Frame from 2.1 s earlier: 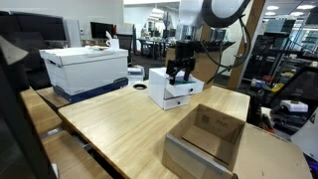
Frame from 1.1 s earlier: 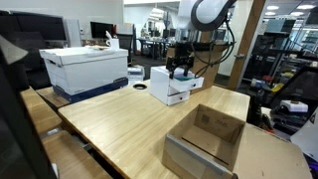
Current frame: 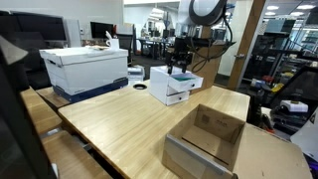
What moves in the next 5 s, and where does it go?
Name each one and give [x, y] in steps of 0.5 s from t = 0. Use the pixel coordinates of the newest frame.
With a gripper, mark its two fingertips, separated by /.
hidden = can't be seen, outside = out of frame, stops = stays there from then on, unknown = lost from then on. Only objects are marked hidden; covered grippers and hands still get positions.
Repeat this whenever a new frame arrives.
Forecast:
green pen: [183, 79] [183, 79] [183, 79] [183, 79] [183, 79] [183, 79] [183, 78] [183, 78] [184, 78] [186, 75] [189, 73]
gripper: [183, 73]/[170, 74] [185, 74]/[172, 75] [189, 75]/[176, 77] [191, 78]/[180, 81] [190, 78]/[179, 81] [186, 77]/[177, 81] [185, 80]/[178, 83] [183, 82]/[180, 83] [182, 82]/[181, 83] [184, 78]/[182, 78] [186, 75]/[184, 75]

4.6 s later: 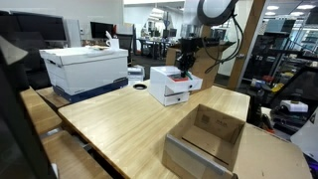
orange tape roll: [179, 79] [182, 78] [186, 80] [190, 84] [192, 83] [192, 83] [191, 81] [189, 77] [186, 73] [190, 73] [201, 78]
green pen: [186, 74] [189, 73] [193, 73] [198, 76] [200, 75] [201, 75] [201, 72] [198, 70] [196, 67] [200, 66] [206, 66]
small white drawer cabinet: [168, 86] [172, 87] [175, 88] [177, 91] stops
white drawer with black knob: [182, 82] [185, 81] [189, 83] [193, 88] stops
gripper: [184, 77]/[183, 77] [186, 74]/[184, 75] [192, 78]/[191, 78] [198, 81]/[196, 82] [200, 82]/[198, 82] [203, 82]/[201, 82] [201, 79]/[199, 80] [196, 76]/[194, 76] [192, 73]/[190, 73] [197, 71]/[195, 71] [205, 74]/[204, 74]

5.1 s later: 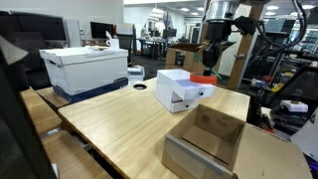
orange tape roll: [203, 79] [213, 91] [219, 105] [218, 114] [218, 122] [214, 130] [213, 141] [213, 152] [212, 156] stops
green pen: [208, 67] [212, 75] [216, 86] [215, 95] [214, 102] [210, 109] [206, 121] [202, 133] [200, 137] stops
gripper: [207, 76]/[206, 77] [213, 87]/[213, 88] [219, 98]/[219, 100] [216, 107]/[217, 108] [216, 113]/[216, 115] [212, 120]/[212, 122] [214, 132]/[214, 134] [220, 139]/[222, 148] [223, 137]/[228, 154] [211, 114]/[208, 125] [200, 90]/[194, 96]

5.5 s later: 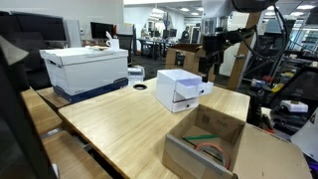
white drawer with black knob: [192, 87] [192, 87] [192, 87] [192, 87] [192, 87] [192, 87] [191, 87] [188, 84] [184, 82] [181, 81] [180, 80]
gripper: [216, 74]/[206, 81] [222, 75]/[209, 82] [225, 87]/[211, 91] [215, 98]/[208, 101] [210, 104]/[210, 105] [205, 101]/[205, 101] [202, 100]/[202, 100] [193, 96]/[192, 96] [183, 93]/[183, 94] [181, 87]/[180, 87] [181, 85]/[180, 85]

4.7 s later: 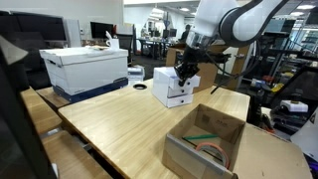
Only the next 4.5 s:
white drawer with black knob: [180, 80] [180, 80] [178, 80] [176, 79] [174, 77] stops
gripper: [181, 85]/[180, 86] [180, 85]/[180, 85] [178, 84]/[177, 85] [179, 84]/[179, 84] [177, 82]/[177, 82] [180, 87]/[178, 88] [188, 82]/[183, 84] [197, 74]/[192, 79] [199, 69]/[195, 74] [199, 69]/[195, 74]

